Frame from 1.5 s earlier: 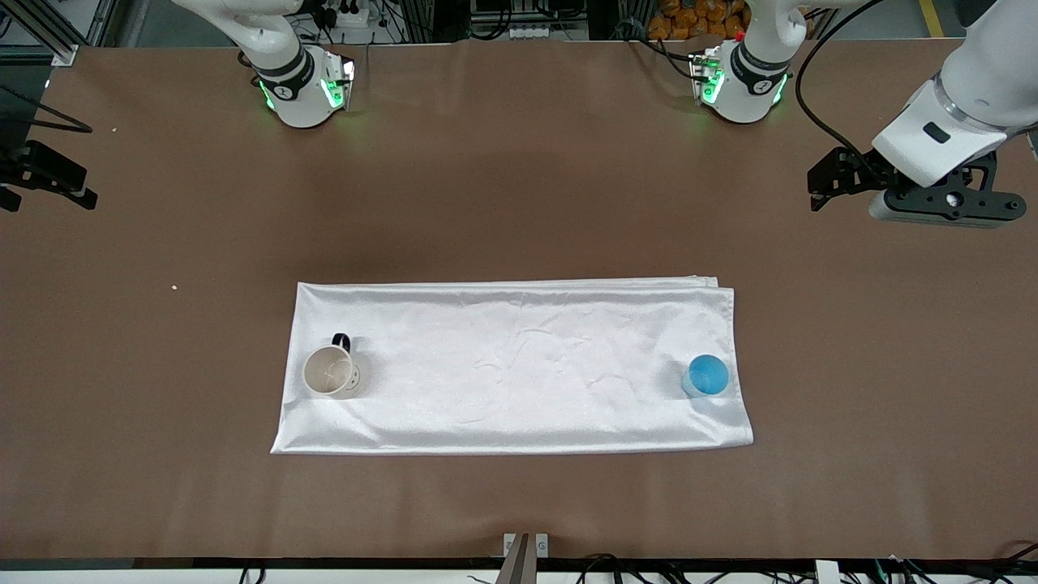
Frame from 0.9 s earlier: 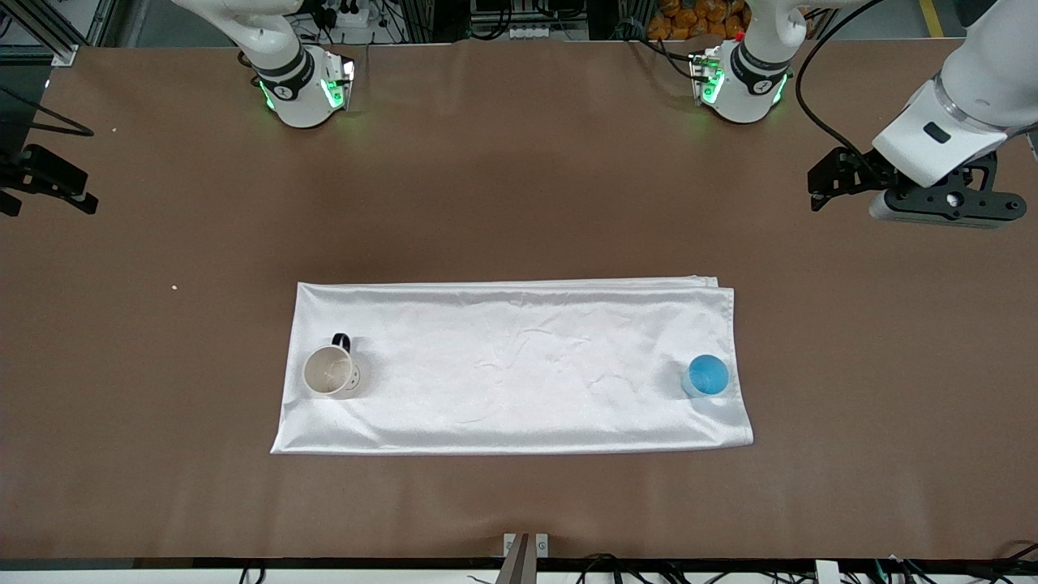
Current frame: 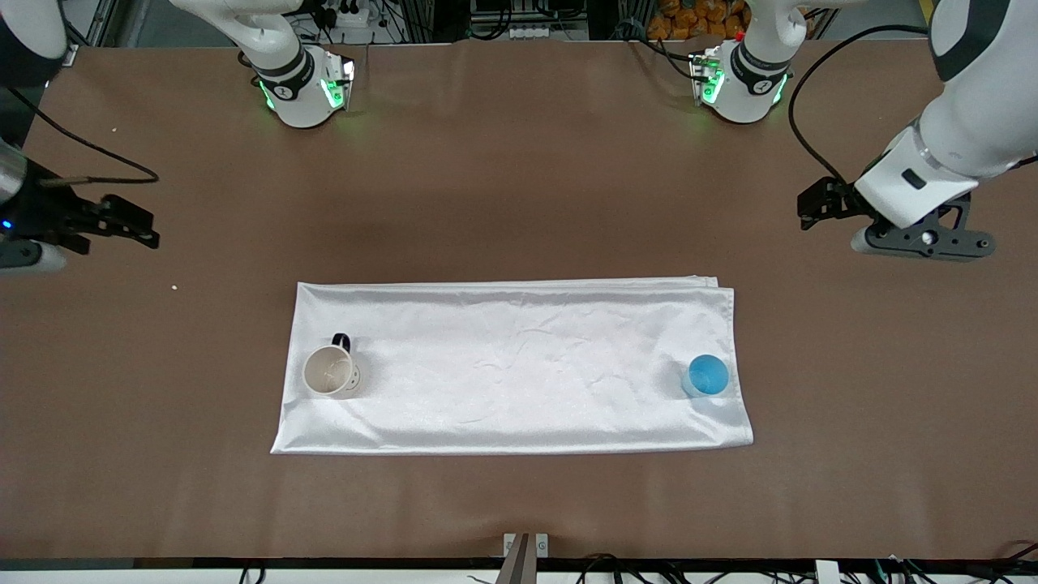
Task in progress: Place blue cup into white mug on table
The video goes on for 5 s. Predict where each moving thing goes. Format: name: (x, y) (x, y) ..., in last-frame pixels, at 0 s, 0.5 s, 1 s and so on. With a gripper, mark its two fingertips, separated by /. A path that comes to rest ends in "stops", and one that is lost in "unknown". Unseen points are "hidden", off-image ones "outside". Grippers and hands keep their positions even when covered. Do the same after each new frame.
white mug with black handle: (331, 370) (331, 370) (331, 370) (331, 370) (331, 370) (332, 371) (335, 374) (342, 370) (350, 365) (406, 319) (457, 267)
blue cup: (706, 376) (706, 376) (706, 376) (706, 376) (706, 376) (706, 376) hidden hidden (709, 381) (723, 378) (749, 352)
robot's left gripper: (804, 226)/(870, 232) (739, 282)/(797, 293) (698, 330)/(749, 342) (685, 360)/(734, 373) (674, 368)/(720, 381) (666, 370)/(711, 384) (663, 372)/(708, 386) (675, 378)/(697, 384) (687, 382)/(689, 383) (693, 386)/(695, 386) (721, 358)/(724, 359)
robot's right gripper: (92, 248)/(156, 243) (218, 277)/(269, 267) (291, 305)/(336, 294) (315, 318)/(357, 309) (327, 331)/(368, 322) (318, 345)/(360, 337) (322, 354)/(359, 347) (339, 354)/(345, 353) (348, 348)/(352, 347) (418, 292)/(423, 292) (460, 239)/(465, 239)

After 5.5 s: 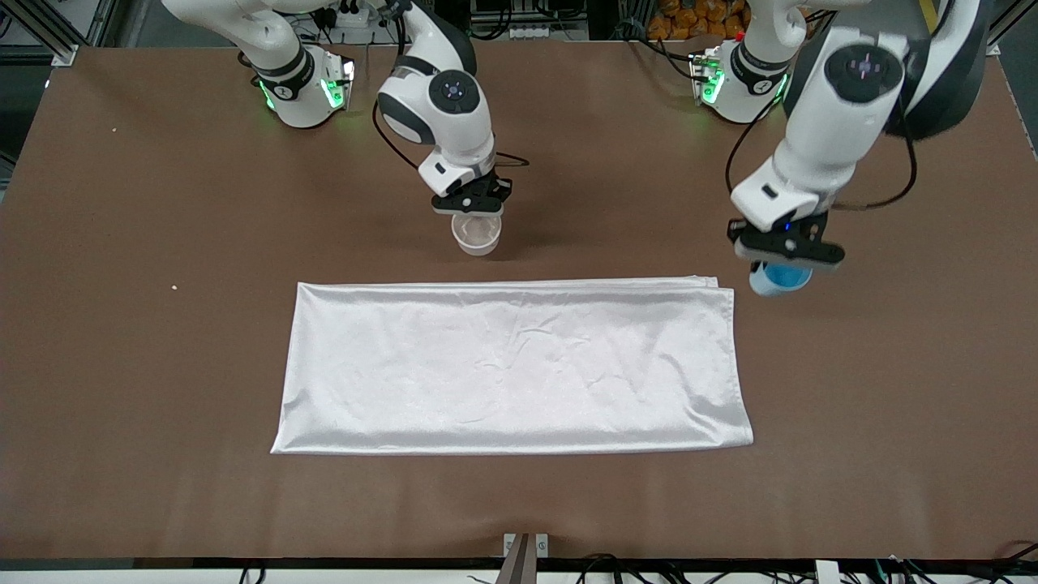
white mug with black handle: (477, 230) (493, 224) (498, 224) (504, 219) stops
blue cup: (782, 273) (806, 182) (800, 182) (800, 182) (793, 181) (760, 175) (723, 170) (669, 162) (590, 152) (542, 175) (514, 192)
robot's left gripper: (754, 269)/(756, 269) (776, 181)/(779, 181) (771, 181)/(775, 181) (771, 181)/(774, 181) (768, 180)/(771, 180) (727, 173)/(730, 173) (695, 170)/(698, 170) (647, 161)/(650, 162) (562, 146)/(565, 146) (516, 169)/(519, 169) (491, 183)/(493, 184)
robot's right gripper: (480, 206)/(484, 206) (498, 203)/(502, 203) (504, 205)/(508, 205) (510, 204)/(514, 204) (510, 197)/(529, 199) (513, 181)/(554, 188) (501, 214)/(543, 224) (413, 298)/(459, 306) (323, 349)/(369, 349) (239, 349)/(287, 340) (139, 296)/(196, 283)

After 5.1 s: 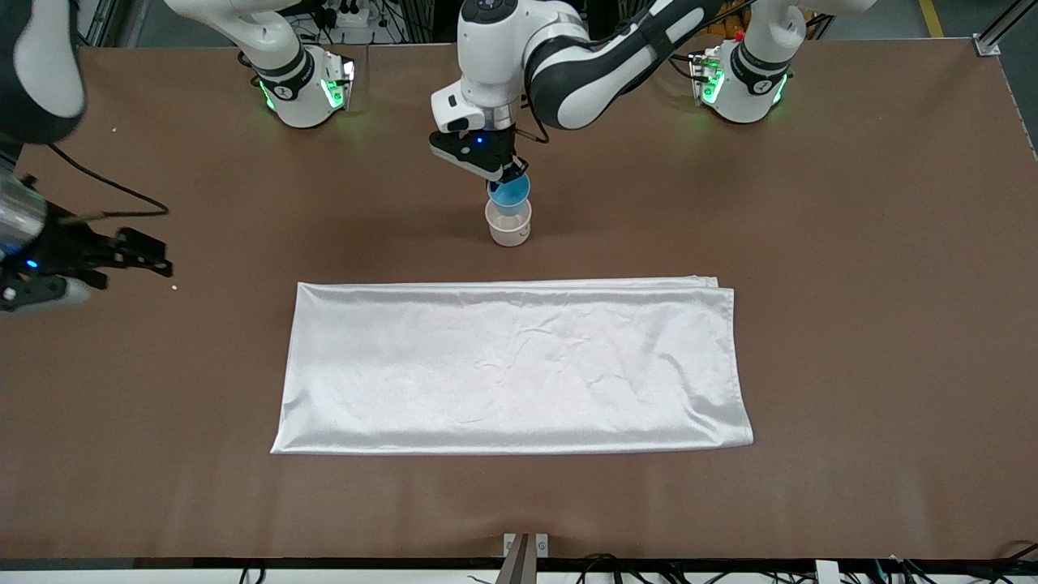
robot's left gripper: (490, 185)/(491, 186) (490, 194)/(492, 196) (491, 200)/(492, 201) (487, 201)/(496, 207) (472, 197)/(505, 217) (481, 178)/(525, 194) (539, 193)/(592, 207) (640, 186)/(703, 188) (738, 220)/(802, 215) (808, 231)/(872, 224) (829, 235)/(892, 228)
robot's right gripper: (109, 283)/(169, 271) (48, 249)/(114, 248) (61, 241)/(123, 246) (69, 243)/(130, 246) (72, 244)/(133, 247) (73, 245)/(135, 247) (76, 245)/(137, 246) (73, 245)/(136, 243) (44, 232)/(109, 231) stops

